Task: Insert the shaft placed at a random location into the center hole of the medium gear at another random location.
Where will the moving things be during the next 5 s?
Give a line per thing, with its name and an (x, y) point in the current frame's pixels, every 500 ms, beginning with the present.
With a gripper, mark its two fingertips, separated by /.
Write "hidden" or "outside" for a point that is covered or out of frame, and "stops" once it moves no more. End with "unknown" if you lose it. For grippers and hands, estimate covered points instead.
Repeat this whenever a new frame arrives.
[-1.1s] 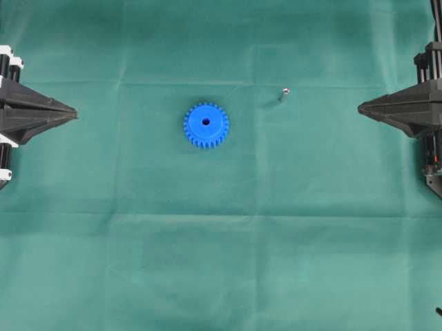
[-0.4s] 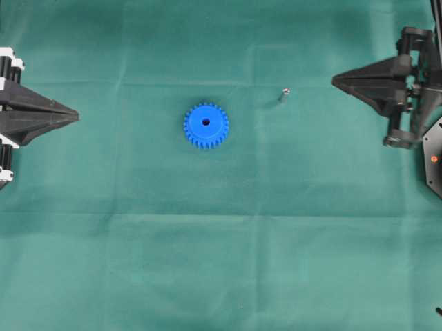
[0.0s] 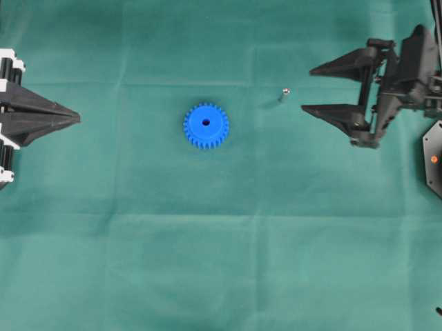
small metal shaft: (285, 94) (285, 94) (285, 94) (284, 94) (284, 94) (285, 90) (286, 82) (273, 86) (236, 98) (209, 108) (205, 114)
robot's right gripper: (299, 107)/(307, 68) (284, 108)/(293, 74) (275, 105)/(286, 75) (276, 103)/(285, 79) (279, 92)/(281, 87) (278, 87)/(280, 81) (282, 78)/(284, 72) (273, 82)/(275, 76) (225, 95)/(227, 89) (196, 106)/(197, 100) (196, 111)/(197, 105)

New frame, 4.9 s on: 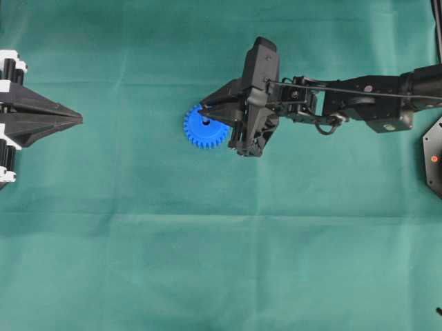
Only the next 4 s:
robot's right gripper: (195, 109)/(197, 103) (196, 113)/(198, 107) (196, 118)/(197, 112) (196, 120)/(198, 114) (196, 120)/(197, 115) (193, 132)/(200, 107) (191, 132)/(198, 100) (197, 122)/(204, 86) (220, 124)/(227, 88)

